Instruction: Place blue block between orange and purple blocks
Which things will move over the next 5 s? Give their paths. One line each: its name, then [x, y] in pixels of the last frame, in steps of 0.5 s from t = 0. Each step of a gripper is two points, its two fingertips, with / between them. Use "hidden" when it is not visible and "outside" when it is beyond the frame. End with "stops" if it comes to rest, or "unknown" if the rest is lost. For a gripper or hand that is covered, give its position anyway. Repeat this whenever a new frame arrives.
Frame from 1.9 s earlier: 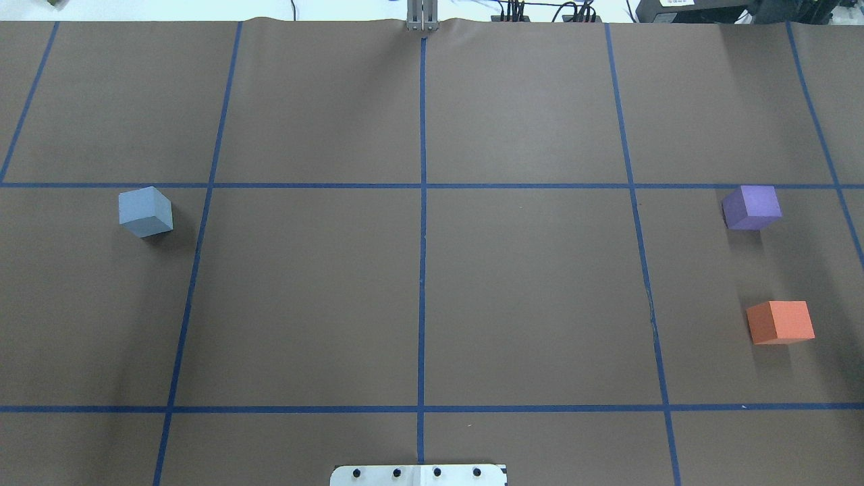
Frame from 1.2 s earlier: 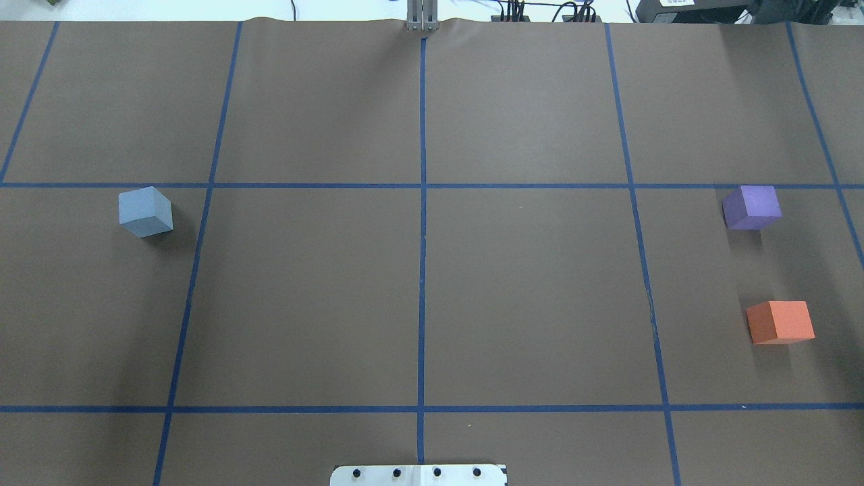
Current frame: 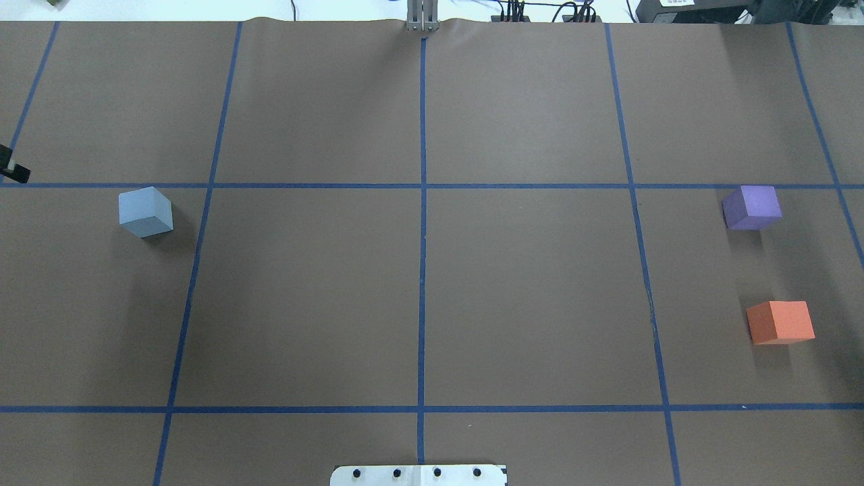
light blue block: [146, 212] [146, 212] [147, 212] [155, 213] [155, 214] [154, 215] [169, 206] [189, 196] [282, 207] [374, 241] [409, 258]
robot's left gripper: outside/[16, 177] [88, 198]/[140, 191] [129, 208]/[179, 203] [119, 201]/[171, 197] [105, 203]/[159, 202] [117, 209]/[169, 209] [126, 217]/[172, 218] [169, 199]/[199, 201] [296, 219]/[326, 217] [381, 258]/[411, 258] [387, 252]/[437, 252]

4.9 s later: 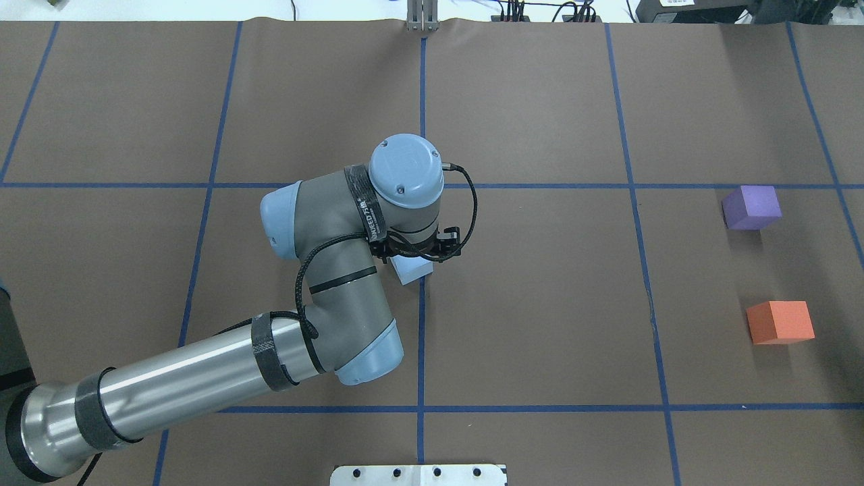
light blue block: [409, 258] [409, 258] [409, 258] [409, 258] [409, 258] [409, 258] [409, 258] [410, 258] [413, 256] [436, 234] [589, 210]
robot's left gripper: [387, 255]/[436, 255] [323, 218]/[377, 217] [129, 185]/[187, 196] outside outside outside outside outside outside outside outside
robot's right gripper: outside [844, 197]/outside [679, 175]/[725, 171] [510, 203]/[564, 202] [412, 234]/[467, 225] [390, 256]/[441, 241] [381, 256]/[430, 241] [392, 260]/[437, 244] [395, 257]/[424, 247] [450, 208]/[482, 202] [594, 188]/[626, 187]

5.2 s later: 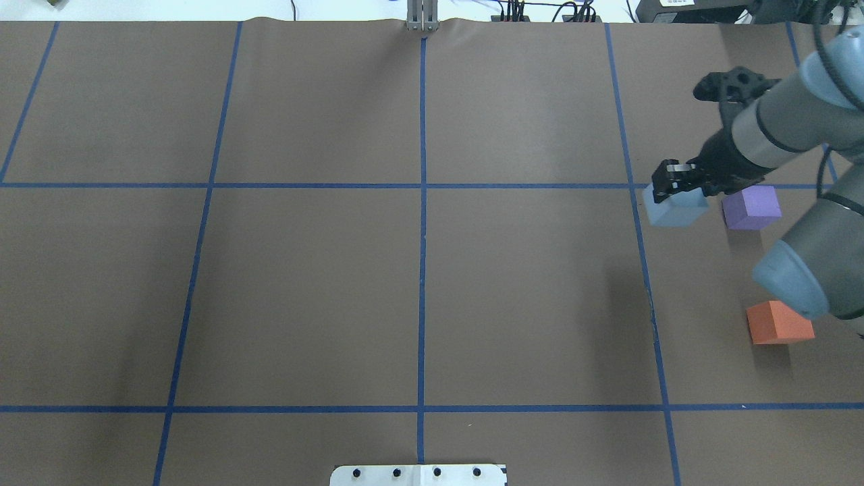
light blue block: [675, 204] [760, 238] [779, 247] [770, 250] [759, 251] stops
robot's right gripper: [651, 199]/[683, 199] [744, 236]/[773, 238] [759, 243]/[787, 247] [748, 247]/[777, 249] [742, 249]/[778, 249] [792, 227]/[841, 221] outside outside stops

